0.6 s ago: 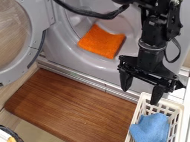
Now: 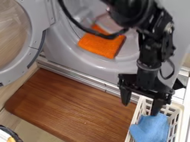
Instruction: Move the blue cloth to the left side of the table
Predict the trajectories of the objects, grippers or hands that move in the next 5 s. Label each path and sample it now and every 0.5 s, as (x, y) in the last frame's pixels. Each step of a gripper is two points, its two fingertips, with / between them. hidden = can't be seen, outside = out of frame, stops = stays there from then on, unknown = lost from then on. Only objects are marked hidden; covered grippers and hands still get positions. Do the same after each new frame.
blue cloth: (151, 130) (147, 131) (144, 132) (142, 132) (144, 130) (124, 120) (105, 110) (88, 105) (73, 103) (65, 103) (64, 103)
white plastic basket: (155, 124) (152, 123) (148, 123) (146, 122) (147, 122) stops
black robot gripper: (125, 106)/(153, 116) (126, 114)/(153, 124) (128, 122)/(153, 131) (131, 128)/(153, 136) (142, 125)/(150, 129) (122, 113)/(128, 116) (101, 100)/(107, 103) (83, 95)/(88, 97) (66, 95)/(71, 97) (56, 97)/(66, 100) (52, 91)/(71, 96)

